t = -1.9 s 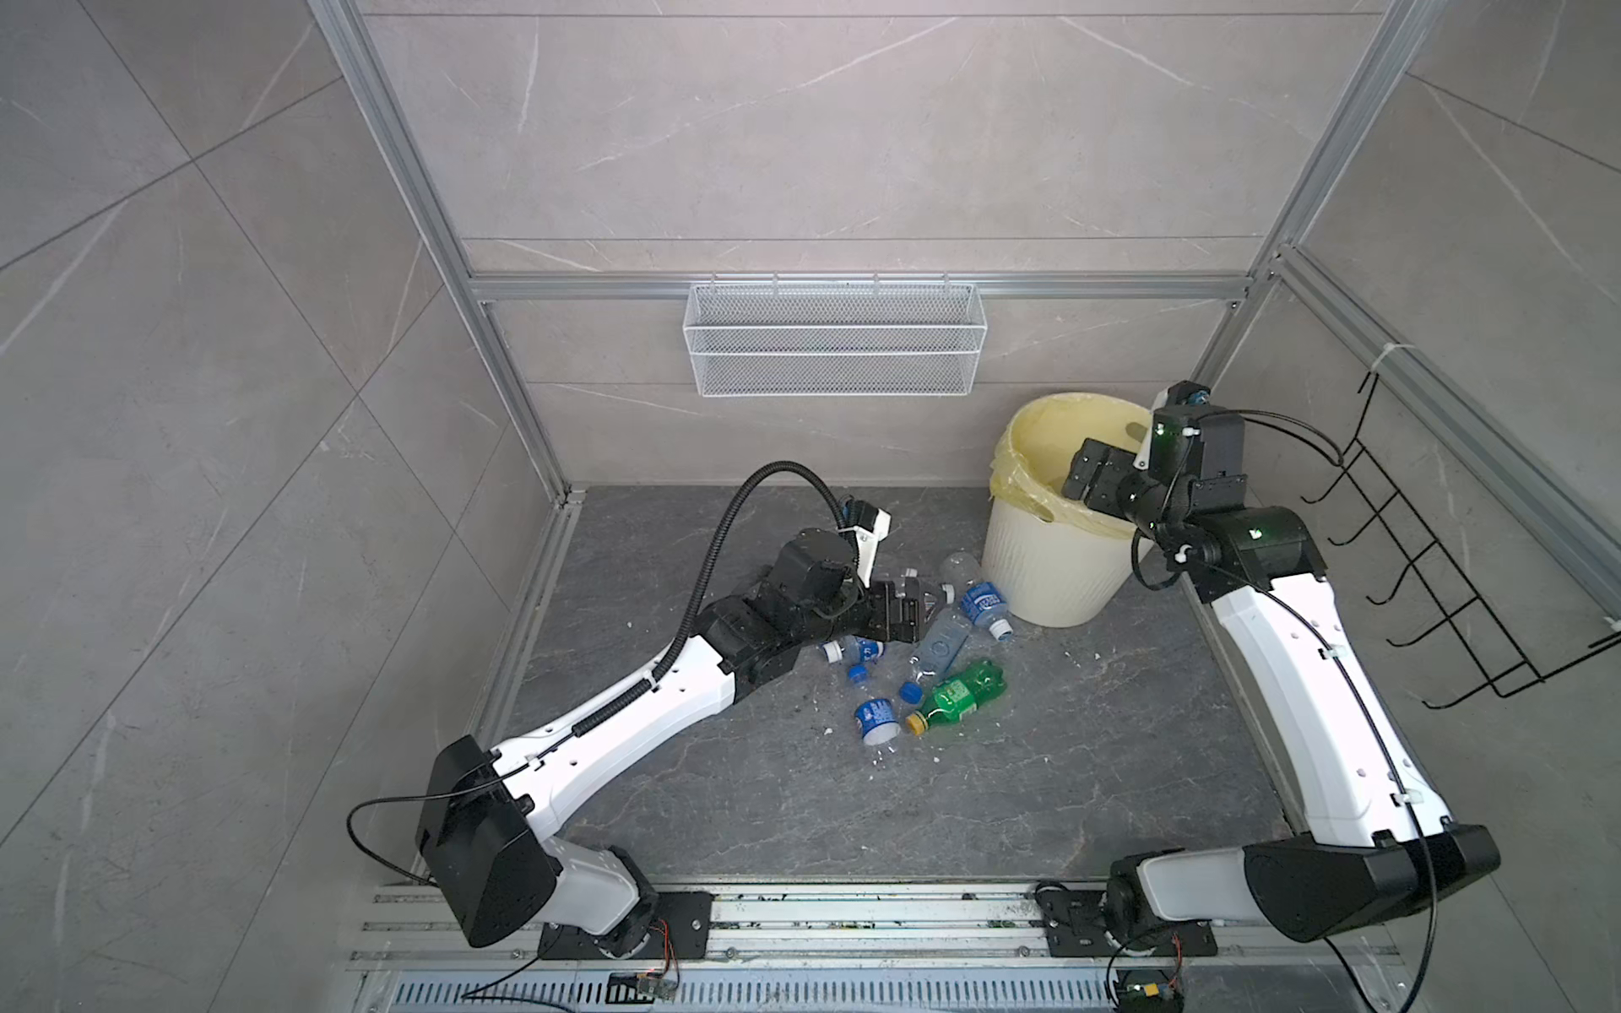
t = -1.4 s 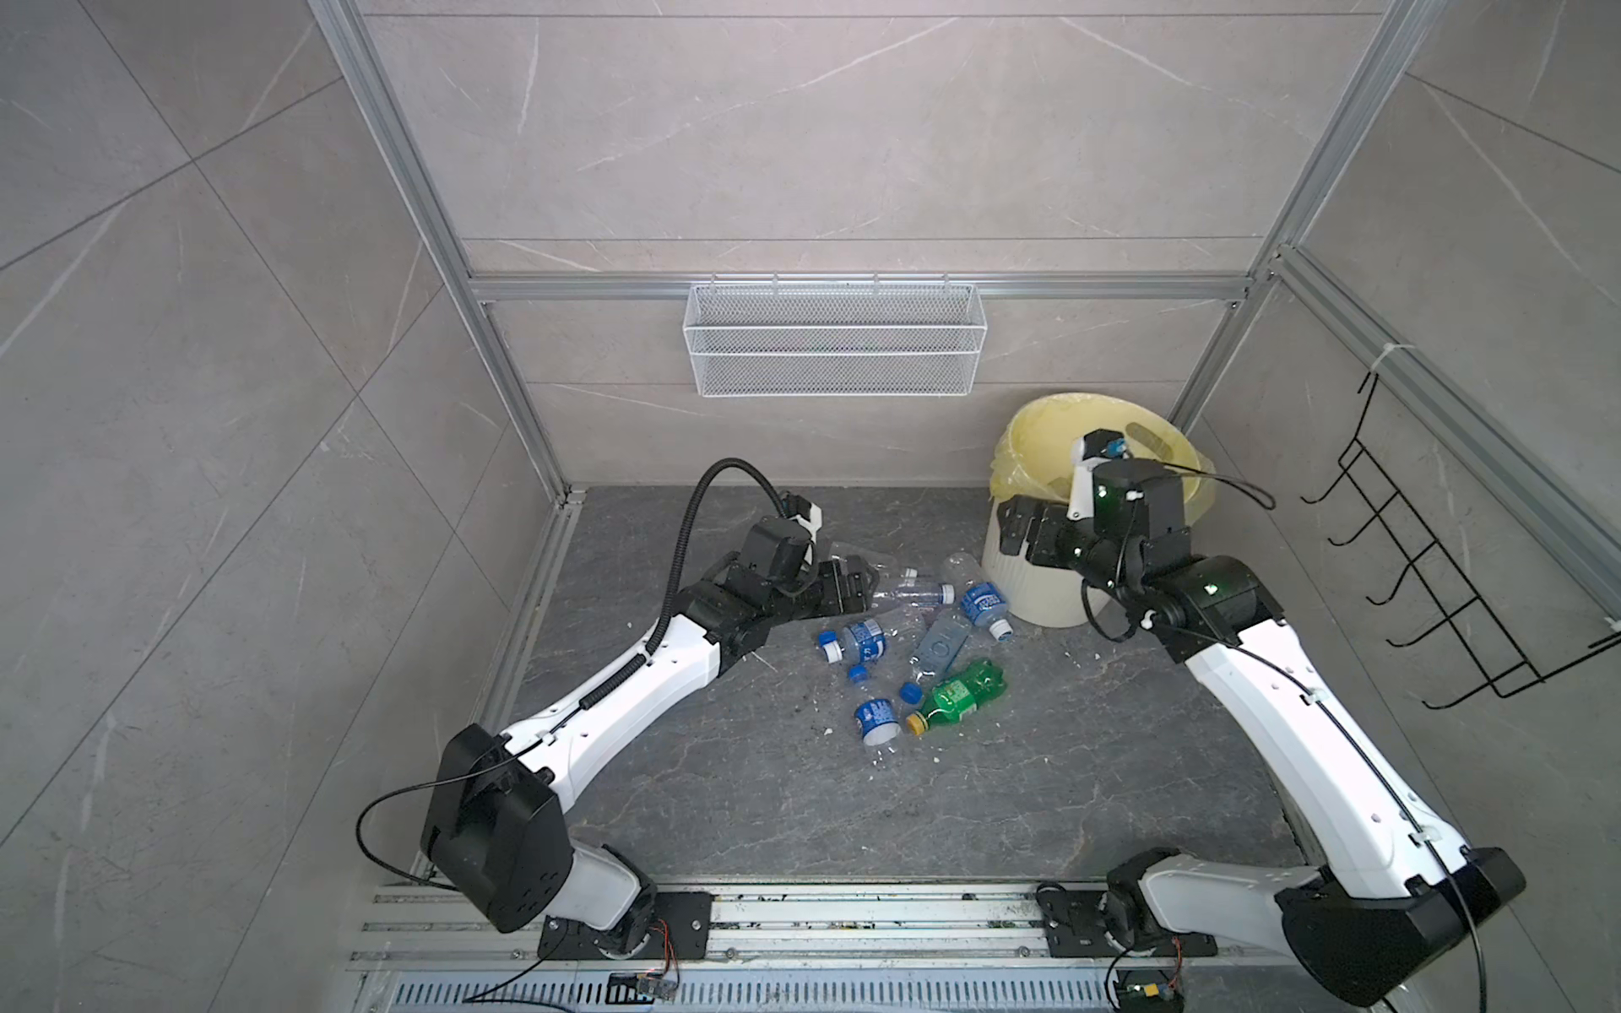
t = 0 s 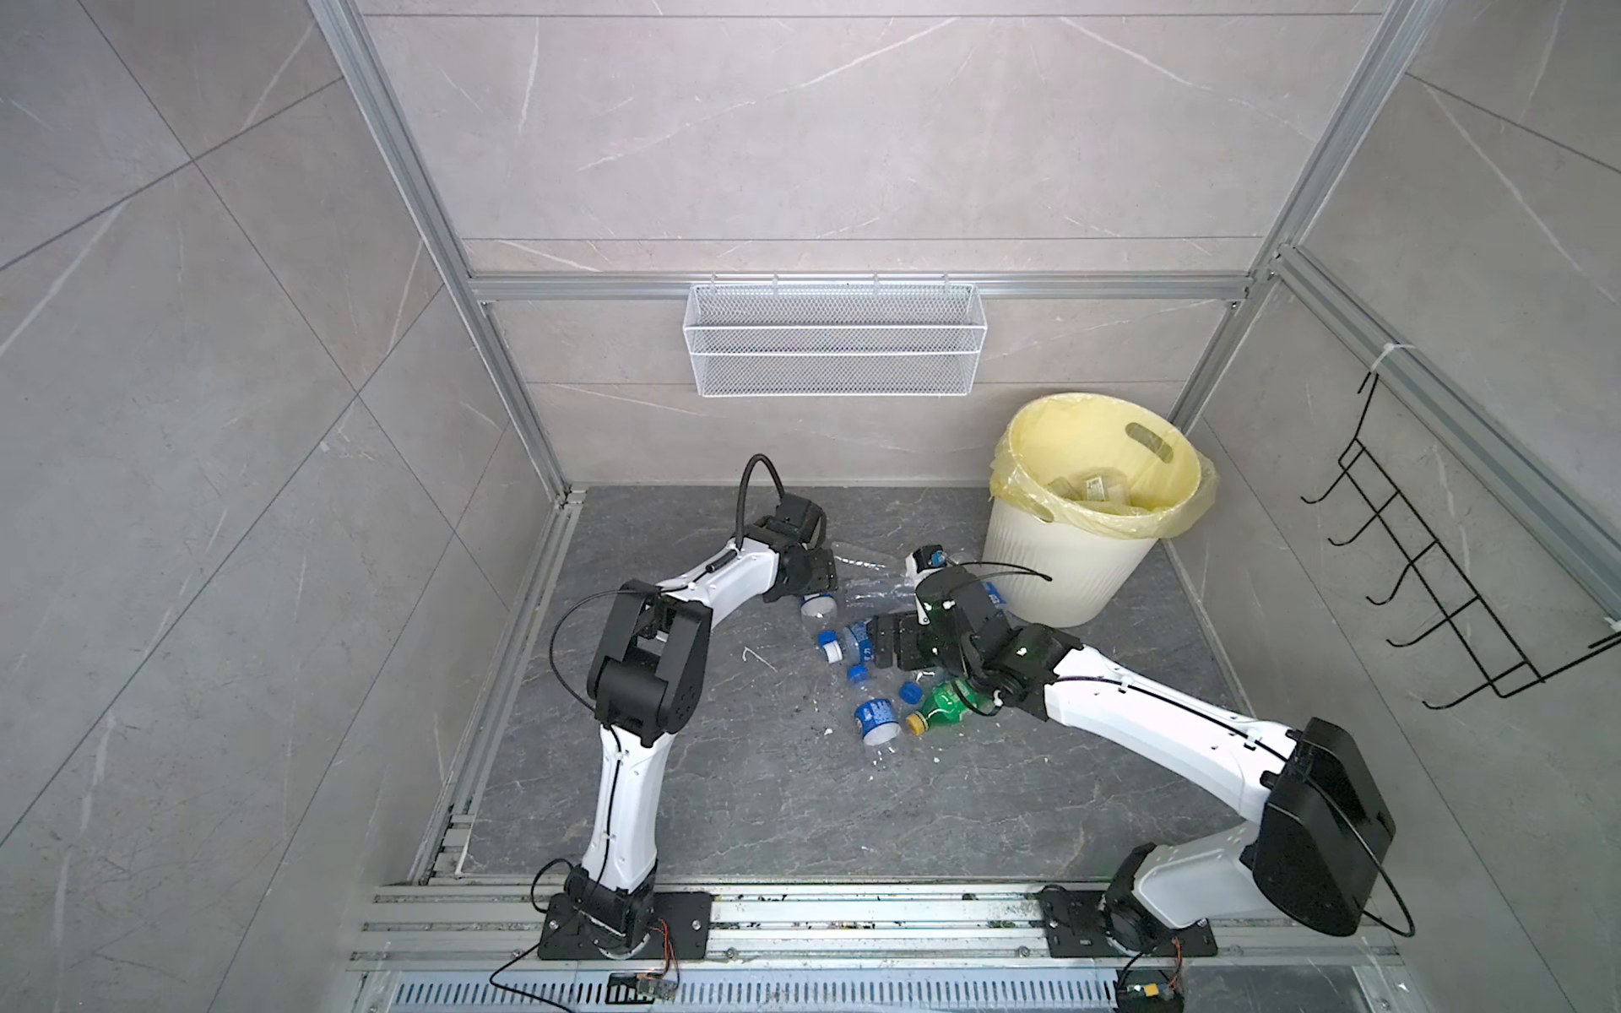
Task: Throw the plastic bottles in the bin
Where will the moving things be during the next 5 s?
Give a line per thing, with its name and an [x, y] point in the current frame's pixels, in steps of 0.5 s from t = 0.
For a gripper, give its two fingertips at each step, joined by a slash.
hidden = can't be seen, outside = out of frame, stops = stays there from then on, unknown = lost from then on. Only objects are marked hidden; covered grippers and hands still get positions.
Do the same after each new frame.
blue-label bottle with blue cap: [816, 595] [806, 598] [800, 594] [805, 585] [813, 584] [817, 585] [831, 582] [860, 572] [991, 483] hidden hidden
robot's left gripper: [786, 588]/[829, 579] [787, 595]/[818, 588] [785, 603]/[812, 593] [798, 576]/[822, 561] [807, 587]/[832, 572] [810, 583]/[833, 568] [804, 587]/[838, 564] [779, 564]/[826, 532] [848, 562]/[905, 559] [919, 550]/[980, 576] [911, 561]/[972, 587]
robot's right gripper: [868, 629]/[929, 620] [865, 634]/[926, 627] [855, 635]/[915, 629] [833, 631]/[887, 628] [813, 623]/[856, 622] [812, 628]/[835, 628] [816, 631]/[834, 631] [847, 619]/[868, 617] [939, 539]/[964, 536] [1102, 437]/[1138, 446] [1088, 450]/[1162, 475]

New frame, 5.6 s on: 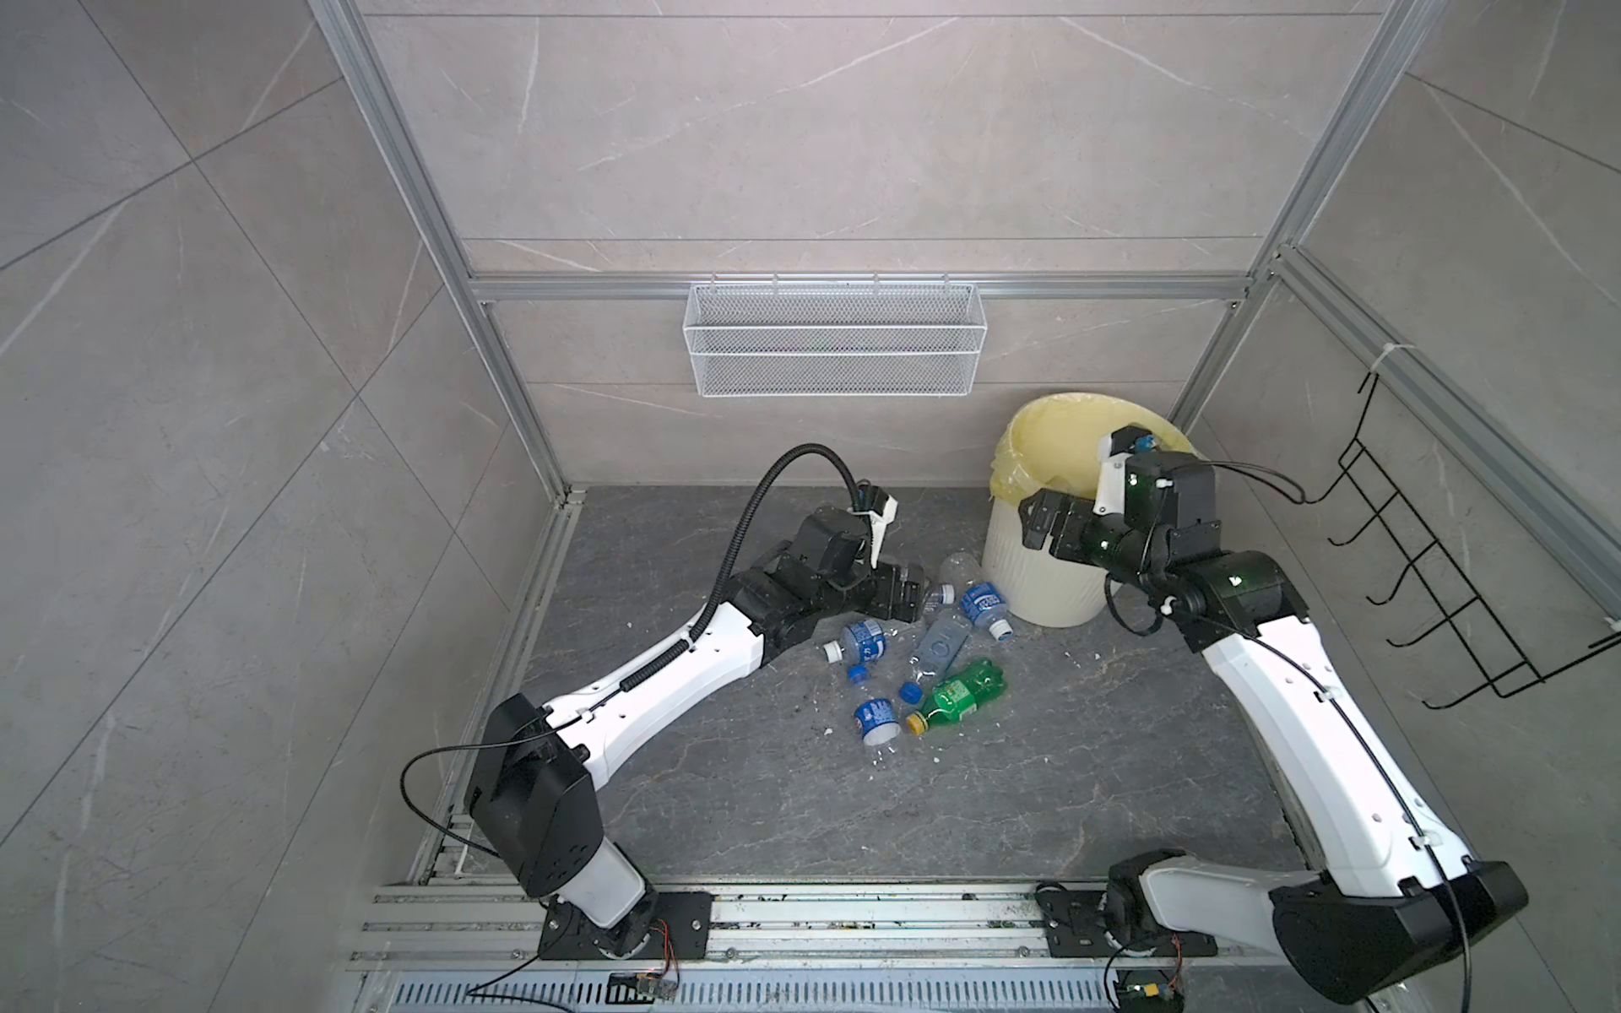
blue-label bottle with white cap: [871, 636] [871, 636] [871, 636] [874, 636] [877, 636] [878, 636] [881, 635] [884, 631] [890, 618] stops
robot's left gripper: [873, 567]/[934, 580] [831, 608]/[887, 610] [831, 624]/[883, 630] [841, 627]/[889, 637] [851, 633]/[895, 645] [852, 639]/[895, 652] [859, 643]/[893, 654] [860, 645]/[892, 655] [864, 631]/[895, 642] [868, 620]/[899, 629] [875, 617]/[905, 625]
robot's right gripper: [1022, 506]/[1091, 521] [941, 606]/[1006, 601] [934, 650]/[996, 647] [927, 647]/[988, 646] [925, 646]/[985, 646] [925, 646]/[985, 647] [925, 647]/[985, 649] [925, 647]/[985, 649] [923, 637]/[982, 644] [911, 572]/[964, 593] [895, 564]/[936, 584]

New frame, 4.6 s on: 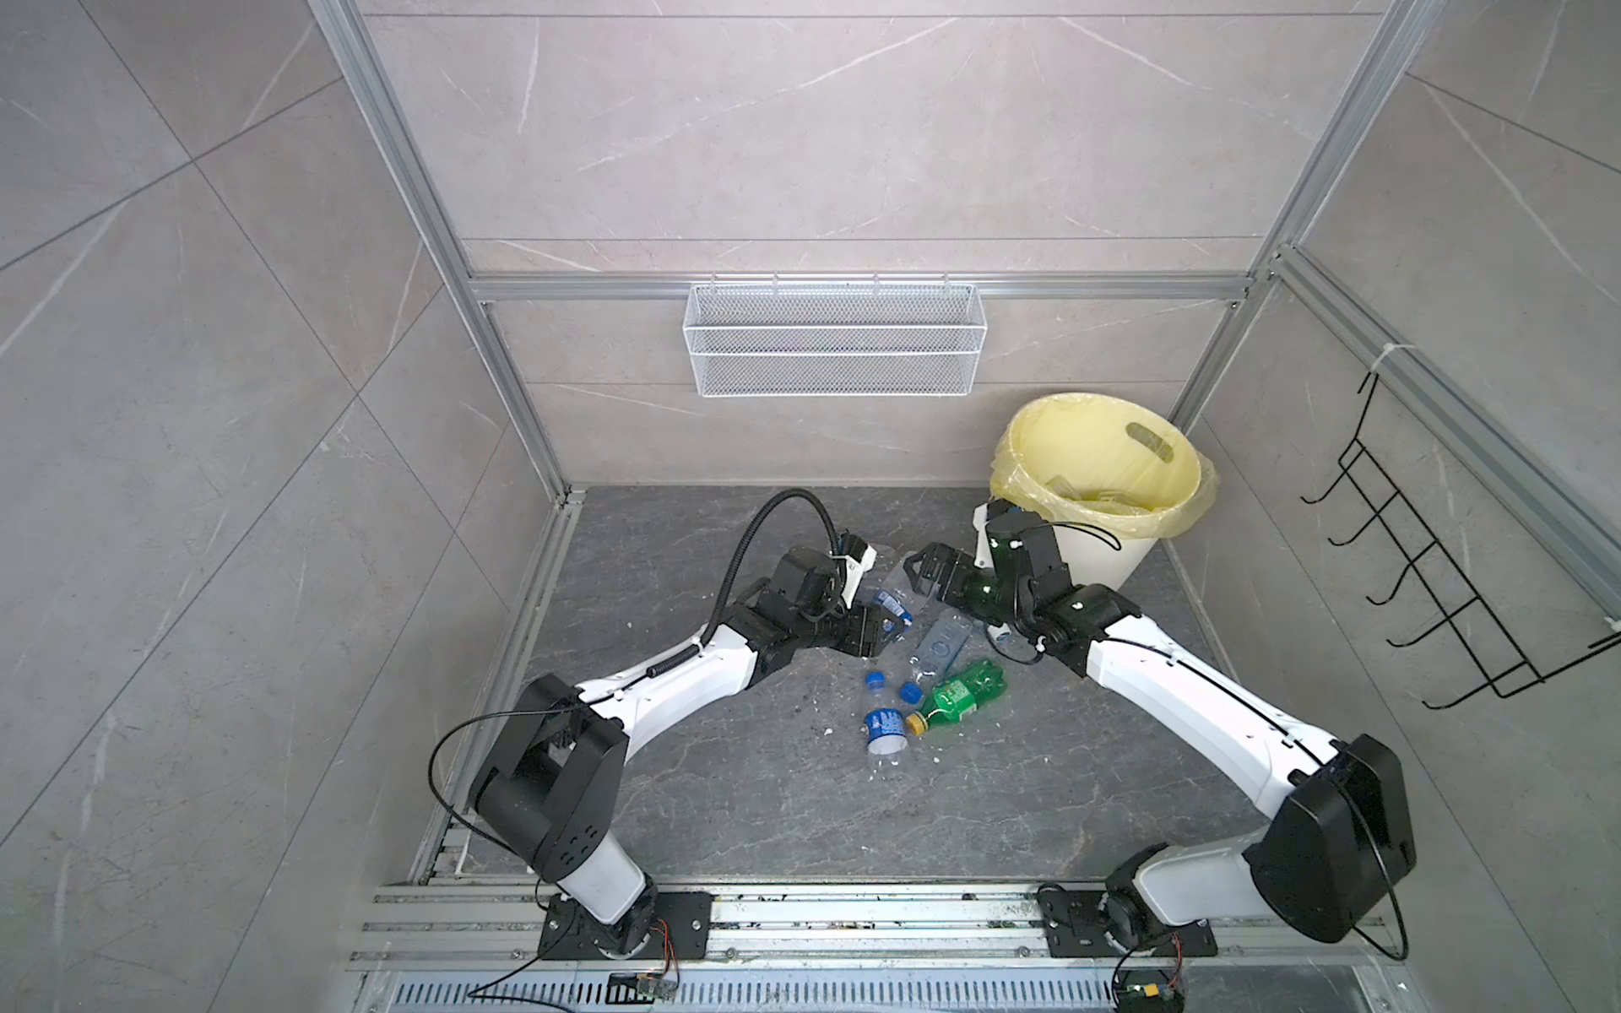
blue-label bottle with white cap: [894, 608] [894, 608] [930, 581] [1018, 512] [1107, 444] [1094, 463] [1080, 477] hidden [1079, 479] stops
robot's left gripper: [871, 618]/[902, 627] [876, 618]/[906, 626] [870, 619]/[913, 629] [873, 594]/[923, 606] [933, 524]/[990, 549] [948, 520]/[1005, 551] [934, 517]/[992, 546] [848, 507]/[904, 500] [808, 555]/[851, 518] [816, 571]/[846, 525] [826, 574]/[851, 528]
robot's right gripper: [907, 564]/[958, 587] [895, 564]/[932, 583] [902, 562]/[933, 578] [950, 531]/[985, 547] [1114, 391]/[1163, 411] [1145, 344]/[1213, 371] [1124, 387]/[1204, 416] [996, 470]/[1073, 478] [909, 543]/[978, 538] [896, 567]/[961, 564] [892, 580]/[955, 577]

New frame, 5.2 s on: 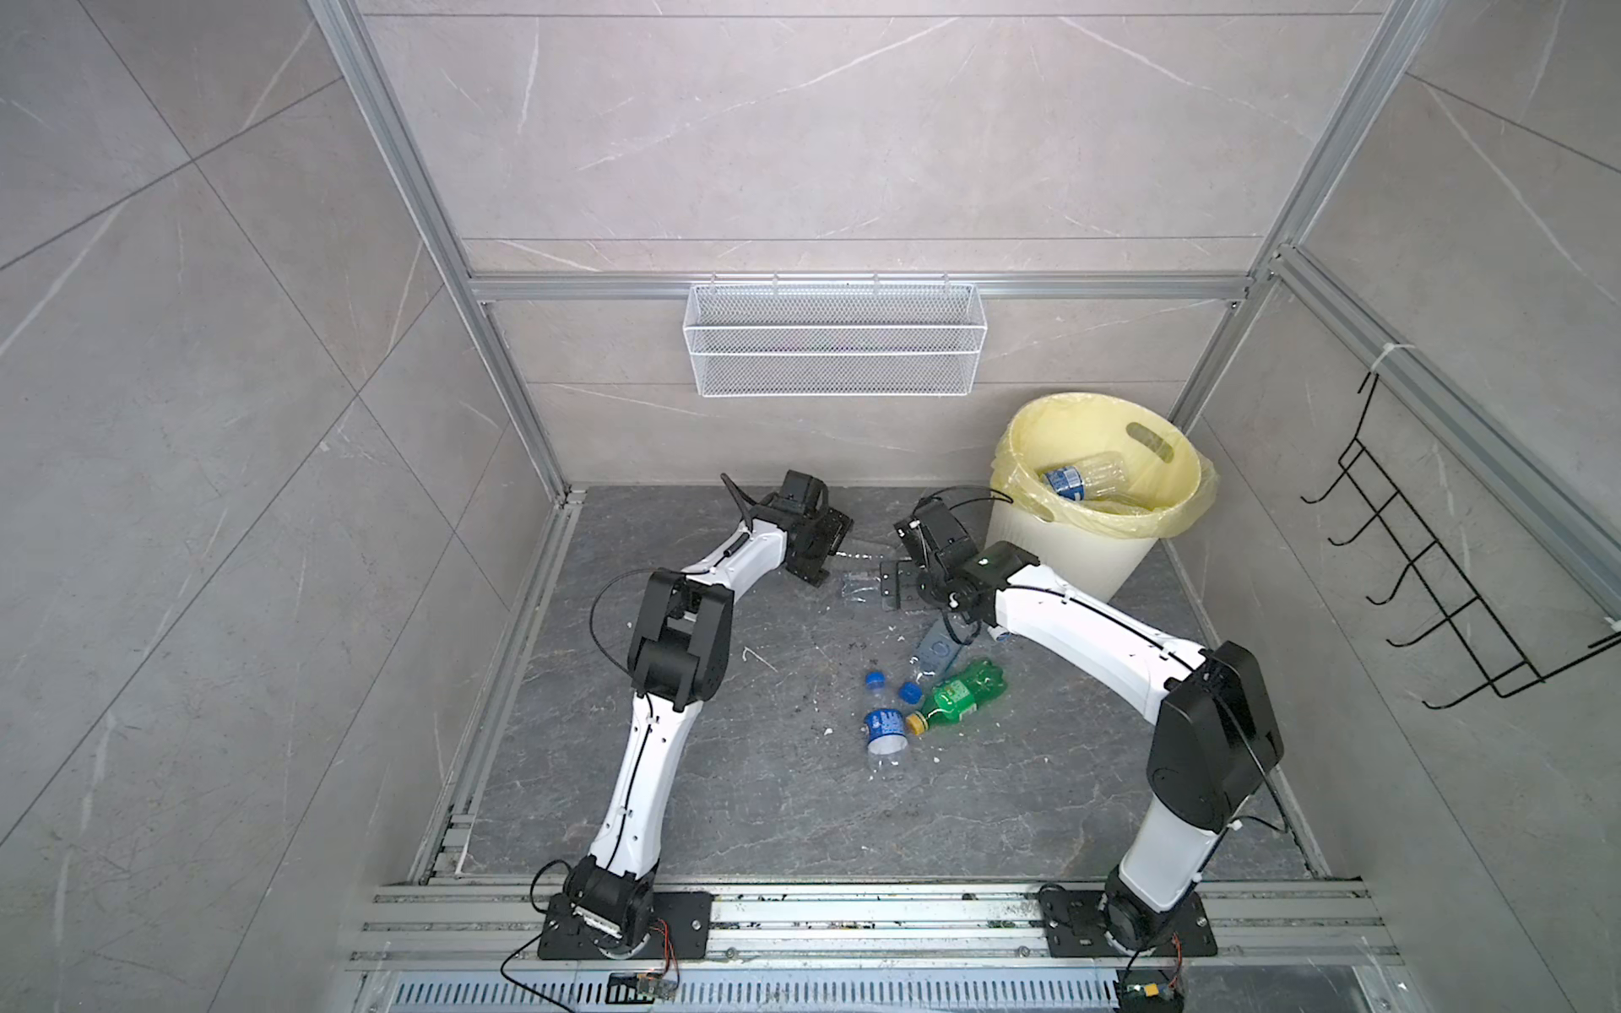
clear ribbed bottle: [869, 560] [869, 560] [868, 559] [867, 552] [871, 532] [870, 532] [874, 530] [878, 530] [885, 531] [914, 516] [1010, 450]
robot's left gripper: [829, 572]/[850, 531] [836, 568]/[852, 538] [836, 564]/[850, 539] [835, 551]/[851, 531] [840, 519]/[858, 502] [850, 521]/[868, 506] [862, 531]/[878, 515] [871, 523]/[885, 507] [870, 524]/[890, 499] [856, 520]/[888, 487] [873, 492]/[921, 486]
robot's right gripper: [890, 584]/[953, 580] [890, 585]/[953, 581] [894, 593]/[957, 590] [894, 591]/[958, 588] [887, 587]/[949, 583] [892, 561]/[952, 558] [875, 554]/[929, 551] [876, 563]/[916, 559] [882, 570]/[909, 566] [900, 556]/[925, 554] [981, 490]/[1009, 492]

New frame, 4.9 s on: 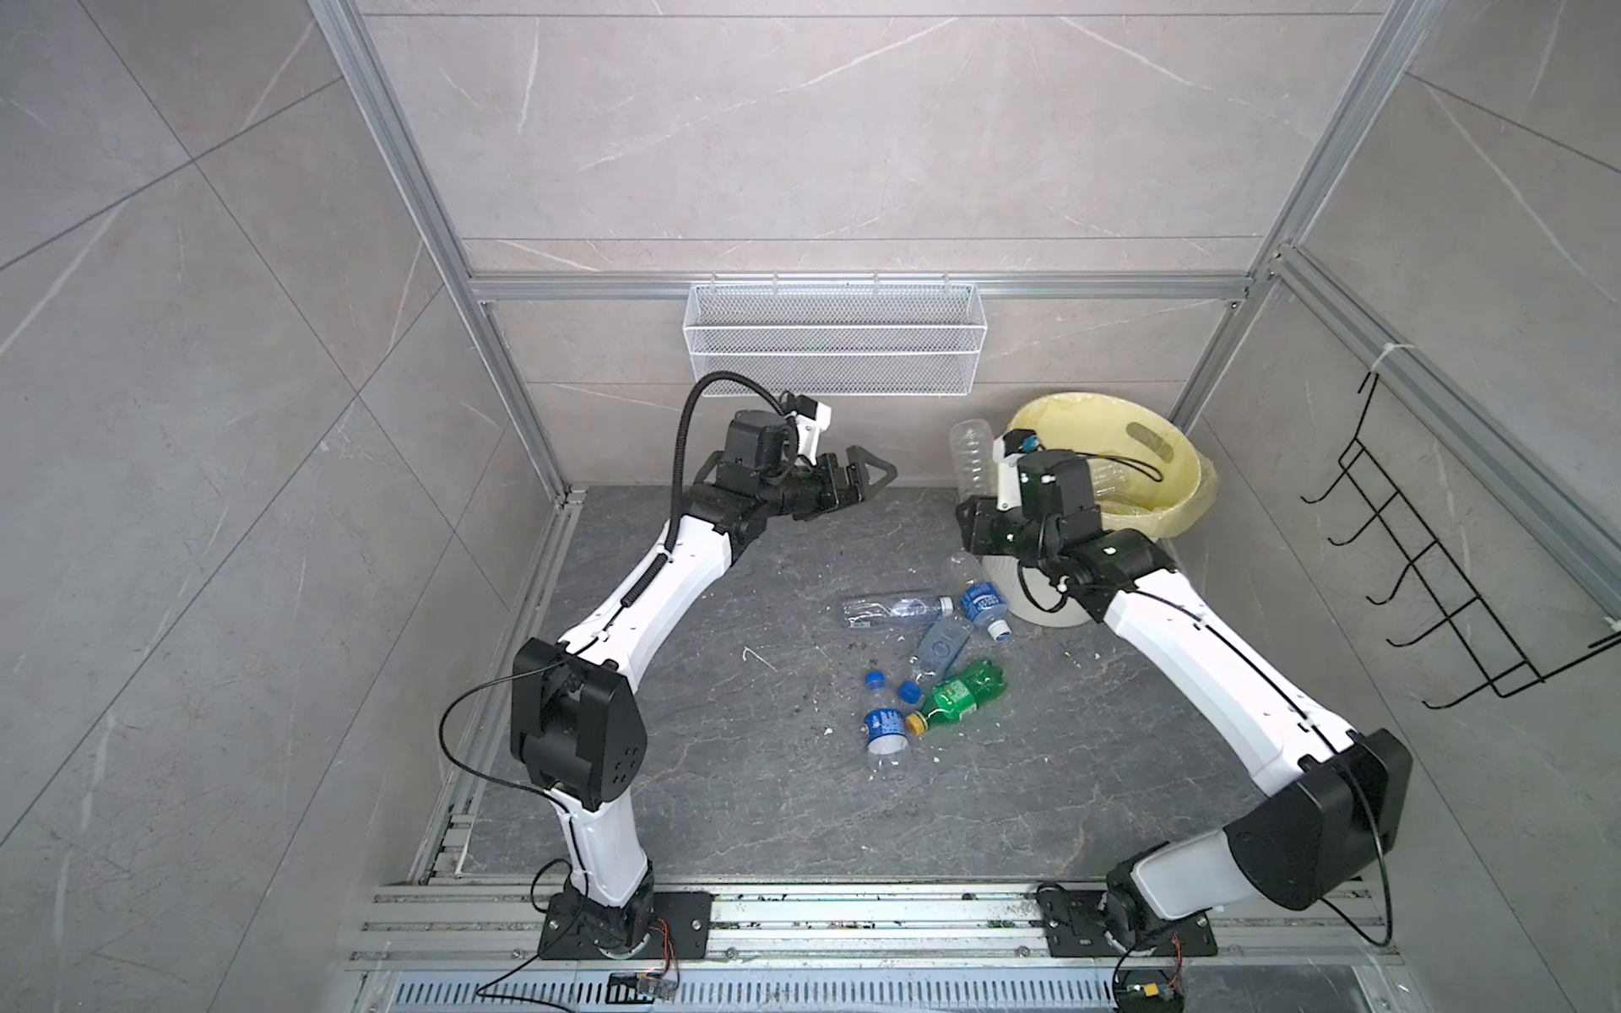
clear ribbed bottle: [973, 474] [1158, 357] [1107, 469] [1089, 481] stops
robot's left gripper: [853, 491]/[897, 474] [958, 496]/[1015, 537] [938, 498]/[995, 544] [927, 501]/[984, 546] [866, 508]/[924, 527] [842, 558]/[892, 573] [844, 580]/[885, 606] [849, 595]/[886, 625] [857, 602]/[888, 633] [855, 615]/[879, 639] [858, 624]/[875, 639]
robot's right gripper: [957, 512]/[984, 512] [1108, 397]/[1145, 402] [1083, 421]/[1156, 443] [1109, 413]/[1186, 438] [1044, 472]/[1116, 489] [940, 582]/[1007, 577] [933, 607]/[998, 605] stops

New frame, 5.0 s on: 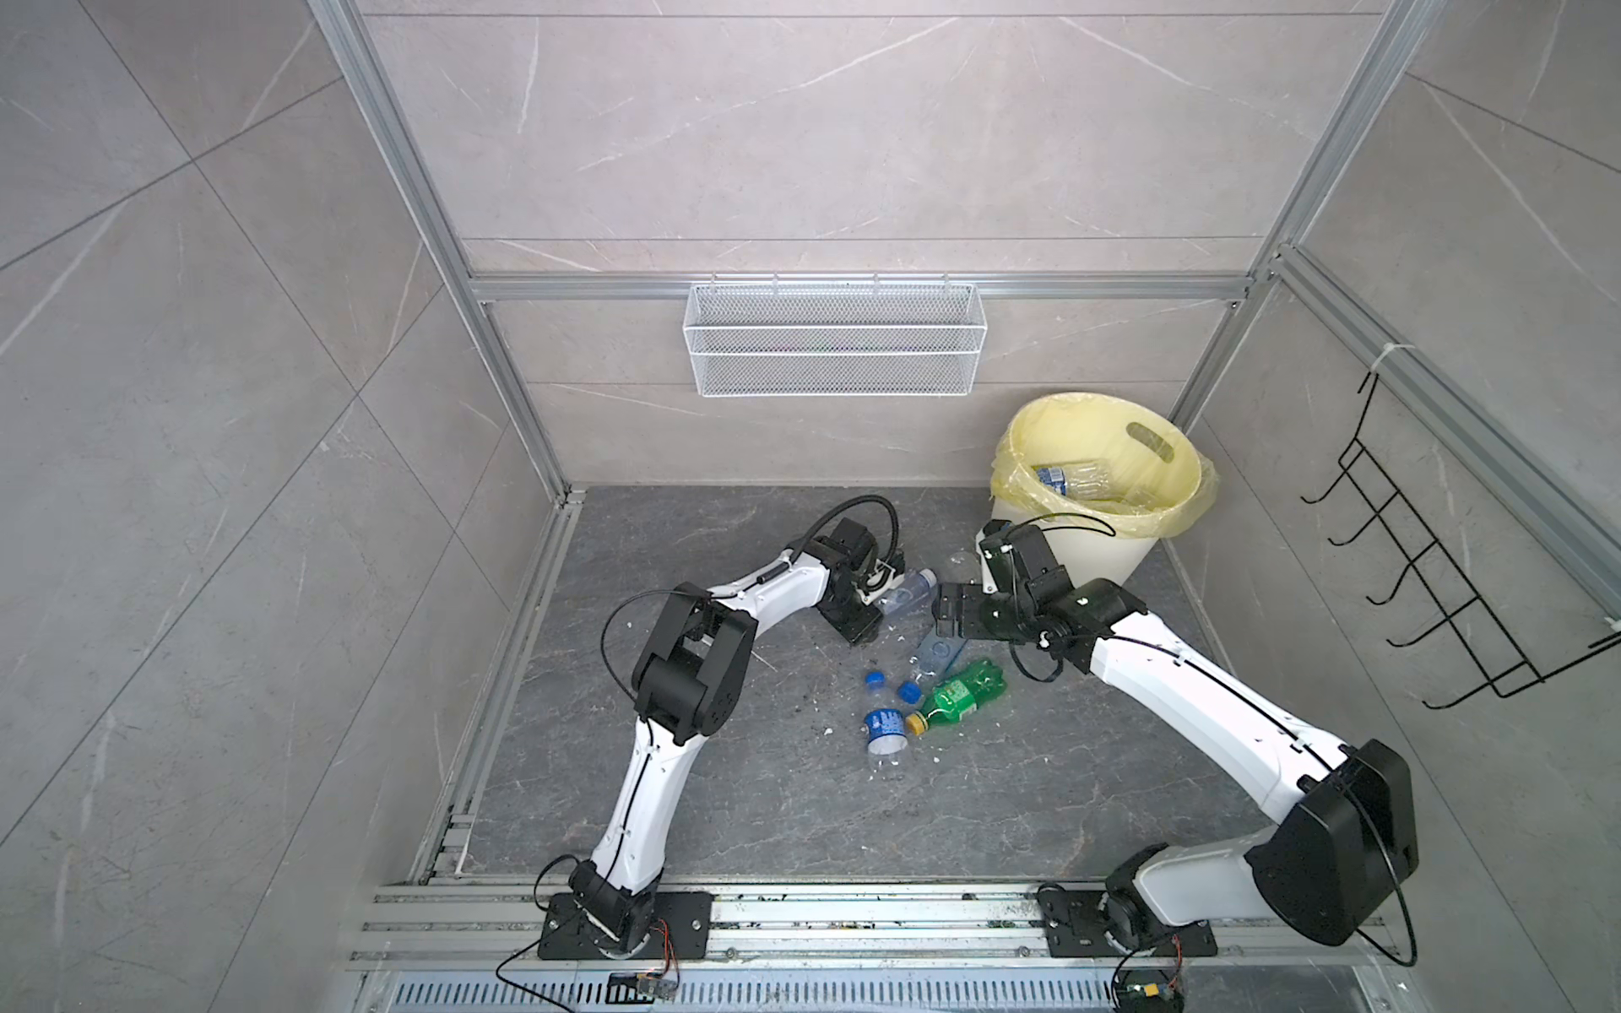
clear bottle with white cap: [889, 600] [859, 560] [859, 544] [859, 529] [863, 529] [868, 528] [915, 511] [1014, 456] [1128, 403] [1079, 447] [1069, 460]
robot's left gripper: [858, 624]/[875, 639] [839, 598]/[859, 605] [842, 598]/[862, 596] [860, 584]/[877, 580] [865, 585]/[882, 580] [863, 585]/[886, 579] [856, 591]/[897, 589] [884, 573]/[936, 597] [934, 548]/[987, 597] [918, 551]/[970, 600] [909, 562]/[962, 607]
robot's right gripper: [934, 608]/[998, 612] [928, 589]/[990, 598] [889, 536]/[941, 559] [862, 518]/[906, 544] [851, 513]/[882, 534] [857, 514]/[879, 529] [901, 494]/[923, 505] [989, 427]/[1015, 438] [1134, 348]/[1170, 368] [1089, 403]/[1150, 441] [1096, 410]/[1159, 448]

